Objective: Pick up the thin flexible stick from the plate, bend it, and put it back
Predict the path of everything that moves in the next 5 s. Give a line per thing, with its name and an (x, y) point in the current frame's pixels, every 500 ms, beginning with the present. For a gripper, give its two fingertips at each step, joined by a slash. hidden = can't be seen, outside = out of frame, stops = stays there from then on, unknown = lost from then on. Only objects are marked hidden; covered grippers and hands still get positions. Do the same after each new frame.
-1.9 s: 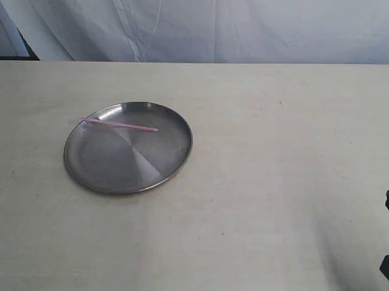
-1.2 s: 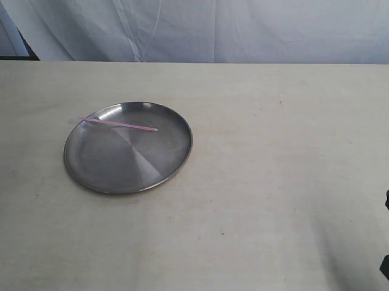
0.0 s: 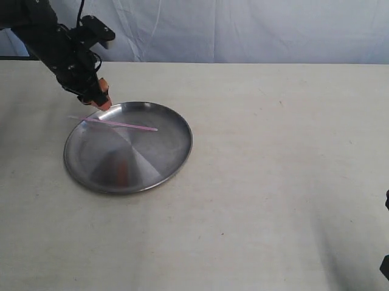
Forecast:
thin pink glow stick: (114, 123) (114, 123) (114, 123) (114, 123) (114, 123) (114, 122) (116, 116) (119, 107) (119, 106) (117, 110) (128, 126)
robot's left gripper: (93, 92)/(109, 108) (109, 109)/(112, 129) (112, 115)/(115, 135) (112, 111)/(115, 130) (106, 108)/(109, 128) (107, 111)/(110, 131) (112, 121)/(112, 124) (114, 113)/(114, 115) (122, 109)/(123, 111) (116, 115)/(118, 117) (135, 137)/(137, 138)

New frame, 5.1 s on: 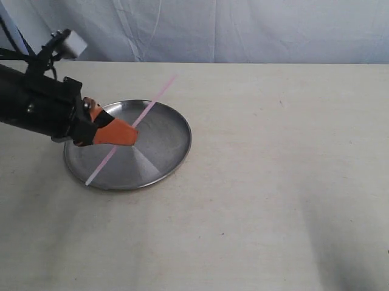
thin pink glow stick: (131, 130) (132, 133) (163, 149) (165, 134) (167, 126) (171, 127) (201, 130) (225, 135) (224, 133) stops
robot's left gripper: (137, 135)/(138, 136) (137, 148)/(138, 149) (166, 168)/(167, 171) (169, 153)/(170, 155) (170, 148)/(171, 150) (175, 147)/(176, 150) (204, 147)/(205, 149) (227, 156)/(229, 159) (227, 157)/(230, 160) (220, 174)/(225, 181) (207, 194)/(210, 199)
robot's right gripper: outside outside (345, 71)/(343, 85) (247, 66)/(250, 88) (244, 70)/(247, 89) (244, 71)/(246, 87) (244, 70)/(245, 85) (244, 70)/(245, 85) (244, 78)/(244, 79) (245, 76)/(245, 77) (248, 69)/(248, 71)

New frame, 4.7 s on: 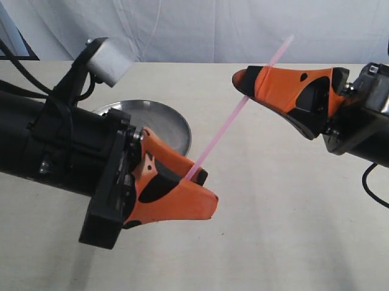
thin pink glow stick: (223, 130) (223, 130) (219, 140) (212, 157) (213, 162) (215, 161) (214, 161) (215, 152) (217, 141) (216, 136) (216, 136)
robot's left gripper: (213, 183)/(224, 209) (207, 196)/(208, 197) (207, 198)/(208, 200) (202, 213)/(203, 215) (209, 209)/(209, 211) (214, 202)/(214, 204) (218, 194)/(219, 196) (223, 154)/(224, 155) (223, 137)/(225, 139) (221, 129)/(222, 130) (224, 124)/(225, 125)
robot's right gripper: (247, 71)/(247, 72) (248, 70)/(248, 71) (245, 90)/(246, 90) (225, 117)/(227, 118) (224, 127)/(226, 127) (223, 128)/(225, 128) (219, 135)/(221, 135) (219, 141)/(221, 141) (218, 141)/(220, 141) (217, 141)/(219, 141) (214, 144)/(216, 144)

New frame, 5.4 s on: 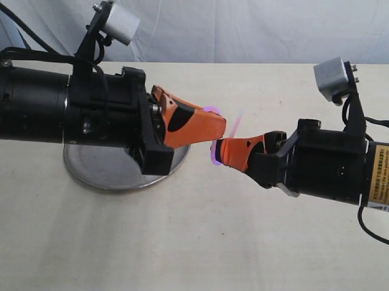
thin pink glow stick: (216, 136) (216, 141) (216, 145) (216, 147) (217, 151) (221, 160) (221, 159) (223, 153) (225, 150) (226, 151) (212, 164)
robot's left gripper: (226, 119)/(227, 120) (228, 123)/(229, 124) (228, 127)/(229, 128) (227, 129)/(228, 130) (230, 134)/(231, 135) (236, 148)/(237, 148) (235, 144)/(236, 144) (234, 141)/(235, 142) (237, 135)/(238, 136) stops
robot's right gripper: (211, 149)/(213, 149) (209, 157)/(210, 156) (205, 161)/(207, 160) (205, 162)/(207, 161) (203, 165)/(205, 164) (207, 173)/(209, 172) (213, 170)/(215, 169) (216, 168)/(218, 167) (218, 164)/(220, 163) stops

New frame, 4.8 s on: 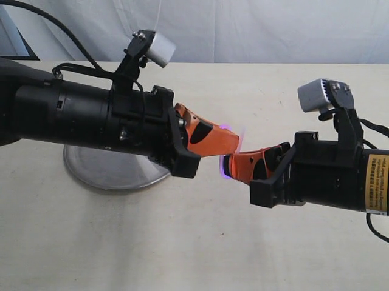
thin pink glow stick: (226, 151) (190, 184) (179, 176) (183, 133) (156, 131) (133, 131) (129, 141) stops
robot's left gripper: (238, 137)/(239, 138) (218, 121)/(241, 132) (153, 107)/(179, 117) (90, 100)/(91, 100) outside outside outside outside stops
robot's right gripper: (219, 163)/(221, 162) (199, 176)/(201, 174) (206, 166)/(207, 165) (193, 94)/(195, 94) (147, 99)/(149, 99) (140, 110)/(151, 111) (151, 89)/(177, 84) (246, 66)/(246, 66) (295, 34)/(295, 34) outside outside

